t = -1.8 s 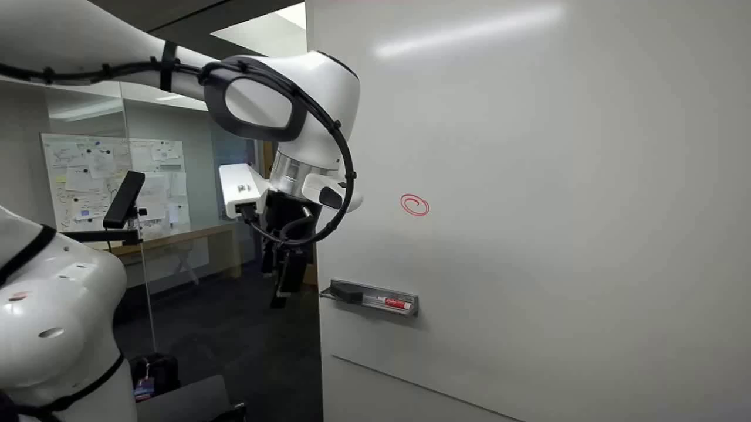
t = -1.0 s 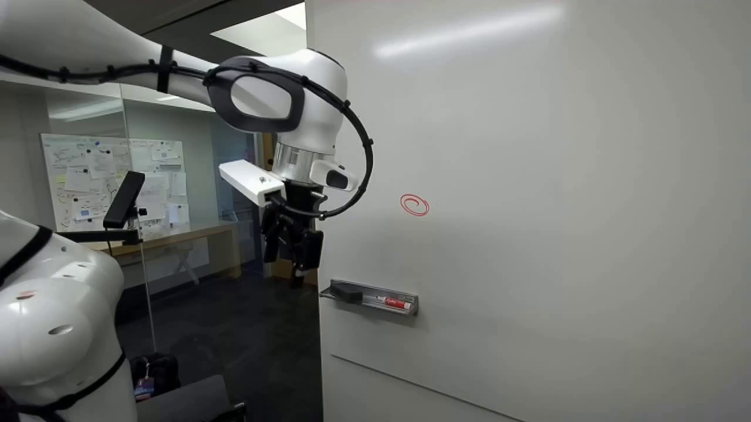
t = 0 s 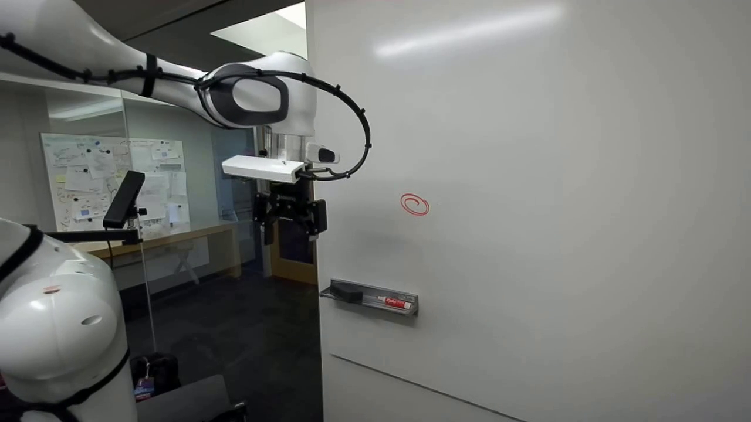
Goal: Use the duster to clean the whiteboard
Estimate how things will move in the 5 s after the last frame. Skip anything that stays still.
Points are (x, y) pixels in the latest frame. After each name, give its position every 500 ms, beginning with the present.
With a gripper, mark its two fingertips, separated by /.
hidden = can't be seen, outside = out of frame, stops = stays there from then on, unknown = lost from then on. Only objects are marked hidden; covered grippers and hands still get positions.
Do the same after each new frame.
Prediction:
gripper: (309, 252)/(272, 244) (329, 235)/(291, 238) (335, 239)/(301, 247) (344, 250)/(313, 256) (345, 251)/(314, 257) (347, 254)/(318, 262) (347, 267)/(320, 273) (351, 272)/(323, 279) (358, 277)/(331, 285) (362, 283)/(336, 291) (363, 286)/(336, 293)

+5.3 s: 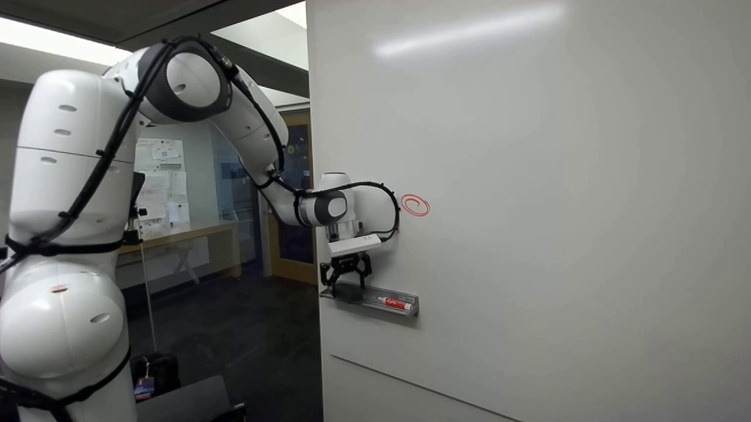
black whiteboard duster: (346, 293) (346, 293) (349, 294) (346, 287) (346, 277) (346, 266) (340, 259) (355, 260) (384, 256) (403, 237) (413, 207)
gripper: (362, 288)/(336, 295) (361, 292)/(336, 299) (357, 296)/(341, 301) (354, 289)/(337, 293) (355, 274)/(338, 278) (356, 268)/(339, 270) (343, 261)/(328, 260) (355, 264)/(340, 262) (383, 262)/(371, 256) (395, 252)/(388, 241) (406, 214)/(401, 201)

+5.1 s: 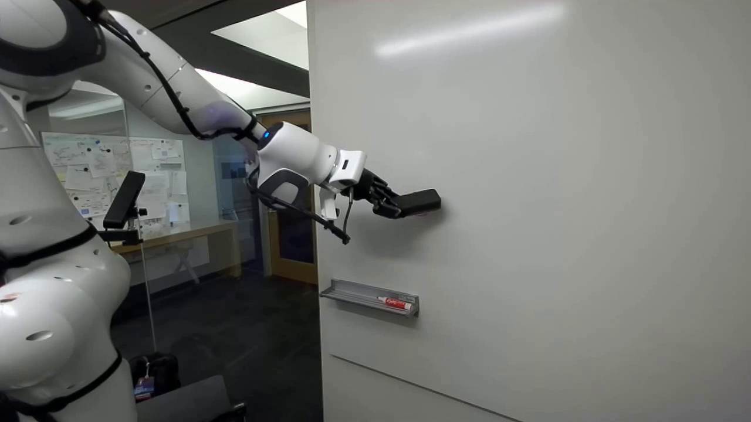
black whiteboard duster: (414, 203) (413, 209) (402, 203) (392, 189) (380, 181) (390, 188) (398, 194) (405, 199) (411, 205) (415, 222) (418, 228)
gripper: (406, 213)/(400, 201) (405, 219)/(400, 206) (394, 212)/(391, 197) (383, 201)/(381, 186) (370, 193)/(369, 177) (379, 198)/(376, 182) (384, 211)/(381, 194) (392, 211)/(390, 193) (399, 211)/(399, 193) (401, 221)/(402, 203) (404, 242)/(406, 224)

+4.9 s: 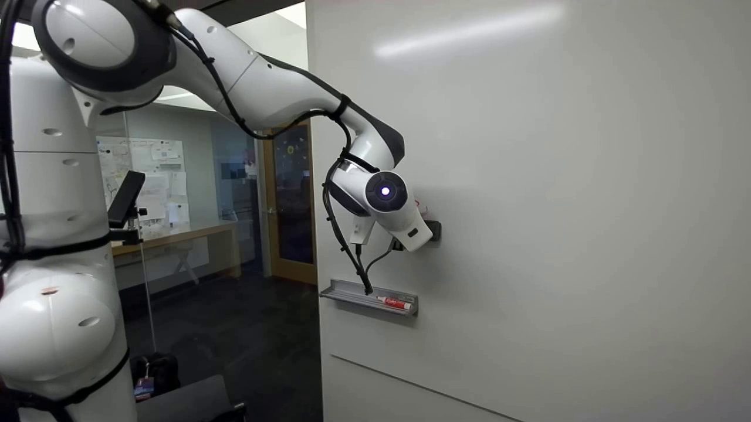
black whiteboard duster: (418, 234) (419, 209) (419, 188) (419, 185) (421, 202) (420, 222) (418, 227) (413, 202) (408, 183) (405, 187) (404, 201)
gripper: (403, 240)/(406, 222) (407, 229)/(409, 211) (405, 193)/(407, 174) (405, 193)/(408, 175) (406, 210)/(410, 191) (404, 230)/(410, 212) (403, 235)/(408, 218) (398, 210)/(403, 192) (393, 187)/(396, 169) (390, 191)/(394, 173) (387, 213)/(392, 196)

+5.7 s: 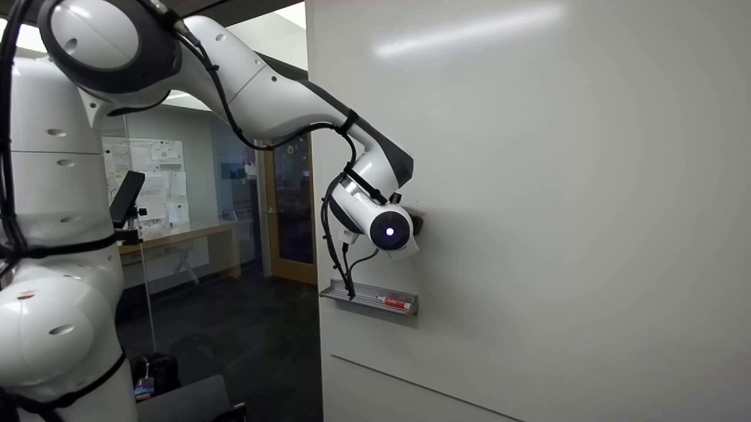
black whiteboard duster: (401, 220) (405, 192) (409, 185) (410, 202) (406, 228) (395, 242) (370, 249) (342, 256) (324, 258) (326, 260) (329, 267)
gripper: (386, 227)/(391, 210) (391, 196)/(394, 178) (394, 190)/(397, 172) (396, 206)/(400, 188) (389, 228)/(394, 211) (387, 248)/(391, 231) (357, 256)/(362, 239) (322, 267)/(327, 252) (310, 266)/(312, 252) (310, 267)/(312, 253) (317, 275)/(320, 262)

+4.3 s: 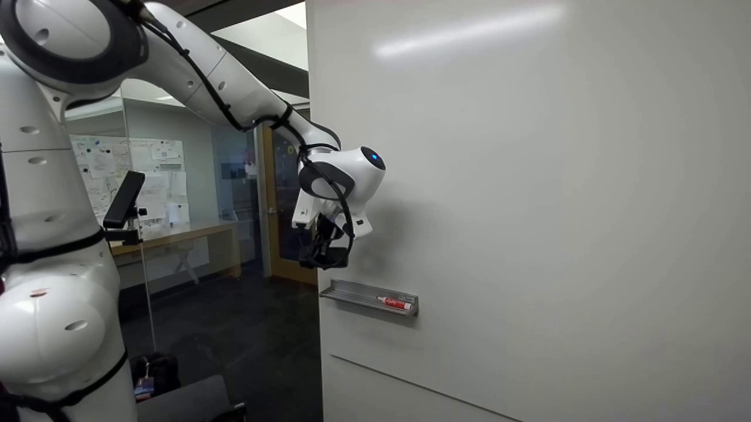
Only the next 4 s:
black whiteboard duster: (325, 258) (327, 262) (332, 273) (343, 276) (357, 280) (361, 285) (365, 286) (365, 290) (365, 295)
gripper: (311, 266)/(313, 252) (312, 270)/(315, 256) (319, 281)/(323, 268) (326, 285)/(331, 274) (344, 289)/(349, 277) (347, 293)/(353, 281) (351, 293)/(357, 282) (350, 299)/(360, 282) (351, 281)/(360, 264)

